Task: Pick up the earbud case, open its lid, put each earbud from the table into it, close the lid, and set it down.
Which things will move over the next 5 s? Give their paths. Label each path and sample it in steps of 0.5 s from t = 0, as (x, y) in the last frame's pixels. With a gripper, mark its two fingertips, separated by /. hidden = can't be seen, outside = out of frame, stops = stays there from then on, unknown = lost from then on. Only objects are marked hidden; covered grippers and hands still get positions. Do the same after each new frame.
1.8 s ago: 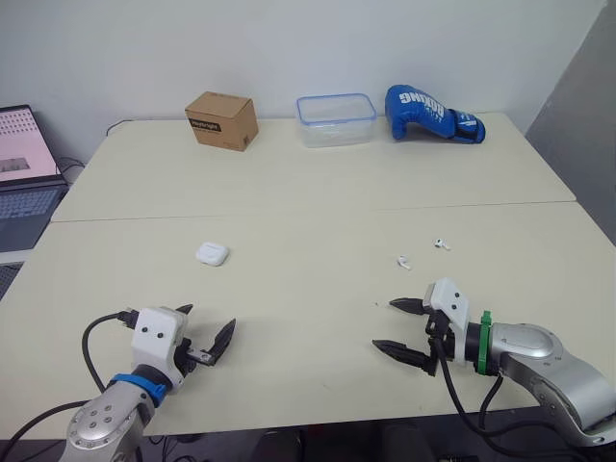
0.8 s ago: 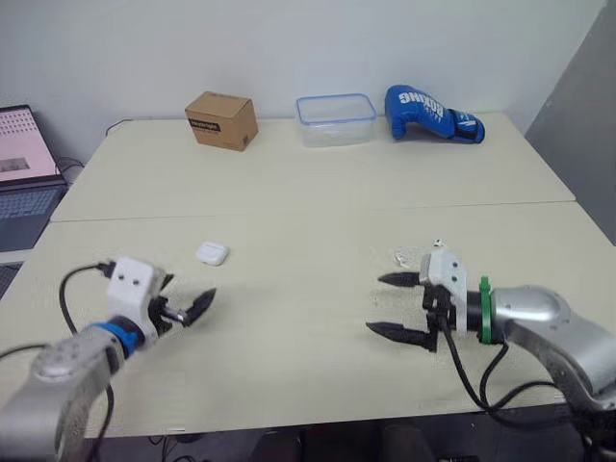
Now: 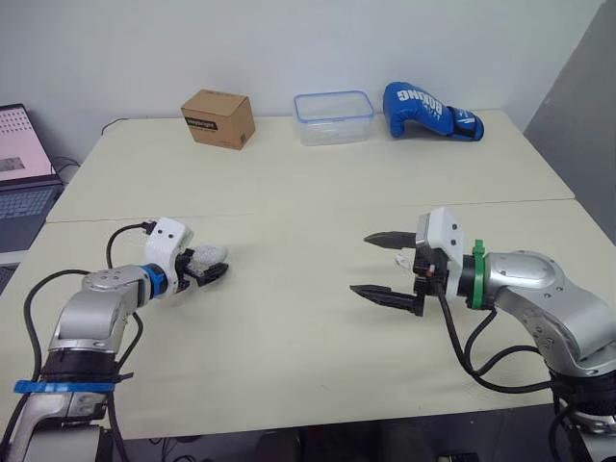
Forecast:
white earbud case: (212, 254) (212, 254) (217, 256) (222, 257) (293, 241) (328, 251) (333, 250) (338, 249) (340, 251) (341, 254) (348, 263)
left gripper: (193, 250)/(228, 265) (200, 246)/(235, 262) (205, 248)/(233, 259) (211, 248)/(238, 264) (292, 223)/(308, 254) (333, 231)/(341, 269) (338, 230)/(343, 269) (343, 228)/(346, 269) (339, 227)/(345, 271) (333, 226)/(342, 275) (314, 230)/(323, 270)
right gripper: (363, 240)/(349, 287) (364, 238)/(349, 284) (365, 243)/(350, 290) (372, 245)/(357, 290) (365, 256)/(351, 281) (340, 260)/(331, 263) (337, 259)/(328, 261) (334, 257)/(326, 259) (335, 258)/(328, 260) (338, 260)/(331, 262) (350, 260)/(344, 276)

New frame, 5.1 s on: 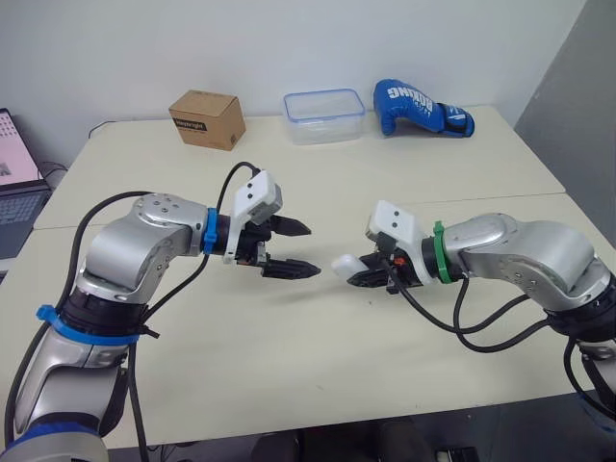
white earbud case: (349, 268) (344, 268) (340, 266) (336, 264) (332, 260) (326, 252) (324, 248) (325, 250) (332, 260) (315, 242) (310, 236)
left gripper: (312, 232)/(321, 270) (323, 253)/(327, 279) (325, 254)/(330, 277) (327, 254)/(332, 274) (325, 252)/(331, 270) (320, 247)/(326, 261) (318, 244)/(325, 258) (320, 246)/(326, 260) (324, 261)/(333, 275) (307, 244)/(316, 257) (302, 238)/(313, 250)
right gripper: (352, 261)/(346, 281) (346, 260)/(343, 281) (343, 258)/(339, 279) (339, 257)/(335, 278) (339, 251)/(335, 278) (343, 240)/(339, 268) (344, 232)/(337, 259) (340, 232)/(331, 258) (333, 217)/(324, 243) (372, 201)/(360, 224) (391, 244)/(380, 265)

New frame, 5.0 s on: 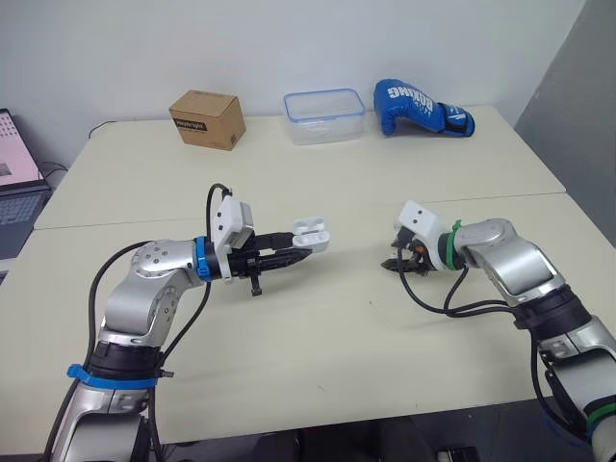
white earbud: (396, 259) (396, 259) (394, 259) (402, 269) (415, 285) (428, 300) hidden hidden hidden hidden hidden
right gripper: (391, 244)/(380, 265) (393, 249)/(382, 269) (392, 254)/(384, 269) (397, 264)/(395, 278) (407, 274)/(412, 297) (417, 285)/(428, 317) (422, 291)/(433, 323) (422, 292)/(430, 321) (421, 297)/(426, 319) (421, 301)/(424, 316) (421, 303)/(423, 314)

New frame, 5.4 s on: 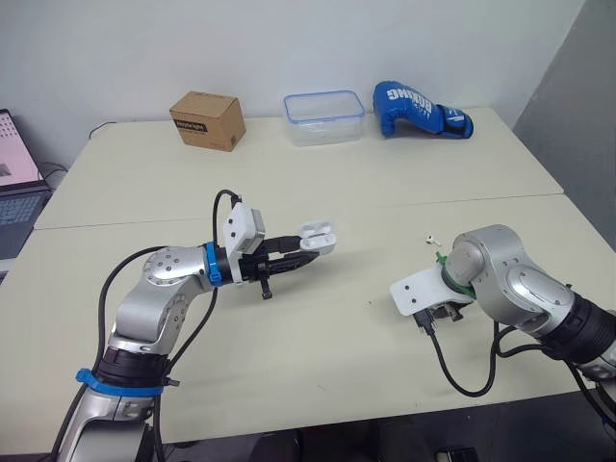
white earbud case: (318, 239) (316, 237) (315, 235) (317, 232) (321, 232) (327, 231) (332, 231) (331, 231) (328, 226) (328, 222) (327, 217)
white earbud: hidden hidden (413, 283) (382, 250) (340, 231) (316, 226) (312, 217) (313, 213) (314, 212) stops
left gripper: (311, 241)/(321, 253) (310, 239)/(319, 252) (308, 238)/(318, 250) (311, 235)/(320, 246) (315, 233)/(323, 245) (321, 233)/(329, 245) (326, 233)/(335, 245) (325, 233)/(333, 244) (322, 230)/(331, 240) (321, 226)/(330, 237) (321, 222)/(329, 234)
right gripper: (421, 303)/(423, 313) (415, 293)/(417, 304) (409, 283)/(412, 294) (378, 245)/(376, 256) (339, 225)/(334, 236) (316, 220)/(310, 230) (311, 210)/(305, 220) (312, 206)/(305, 217) (315, 205)/(307, 217) (322, 203)/(308, 220) (329, 202)/(309, 224)

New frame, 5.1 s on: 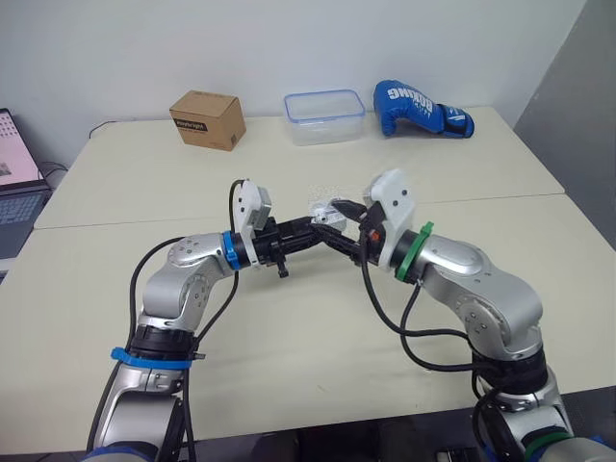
white earbud: hidden hidden (433, 241) (433, 241) (433, 240) (432, 243) (432, 261) (429, 279) (426, 295) (427, 297) hidden
right gripper: (330, 202)/(309, 224) (363, 197)/(348, 224) (423, 212)/(405, 226) (433, 232)/(417, 244) (430, 236)/(422, 243) (430, 239)/(424, 246) (430, 256)/(427, 266) (422, 275)/(423, 286) (414, 288)/(420, 303) (423, 277)/(439, 319) (420, 279)/(431, 318)

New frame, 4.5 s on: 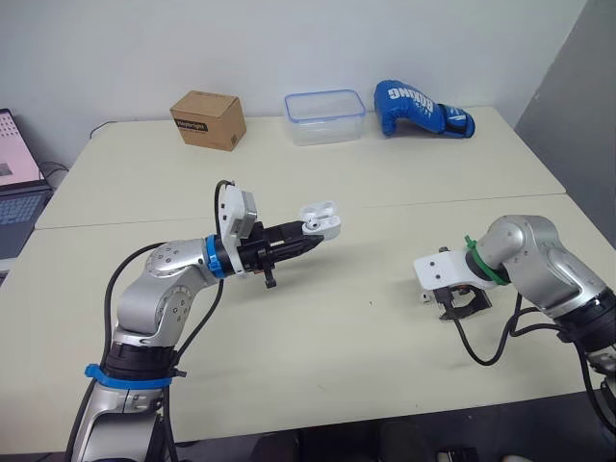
white earbud case: (321, 221) (325, 221) (325, 221) (325, 220) (325, 220) (325, 220) (324, 222) (324, 224) (327, 228) (330, 232) (333, 234)
white earbud: (312, 224) (317, 224) (317, 224) (317, 224) (316, 224) (316, 223) (315, 225) (315, 227) (319, 230) (322, 233) (325, 234)
white earbud: (427, 297) hidden hidden hidden hidden hidden hidden hidden hidden hidden (342, 220)
left gripper: (314, 226)/(324, 237) (319, 225)/(329, 237) (319, 225)/(329, 237) (318, 225)/(329, 237) (318, 225)/(329, 236) (318, 224)/(328, 236) (317, 226)/(328, 237) (317, 229)/(328, 239) (320, 232)/(330, 243) (323, 234)/(333, 247) (326, 236)/(336, 248)
right gripper: (423, 277)/(439, 319) (420, 279)/(431, 318) (419, 286)/(426, 312) (418, 291)/(423, 308) (417, 293)/(421, 307) (416, 295)/(419, 305) (416, 295)/(419, 303) (411, 288)/(413, 297) (386, 261)/(385, 271) (361, 234)/(357, 245) (341, 214)/(334, 225)

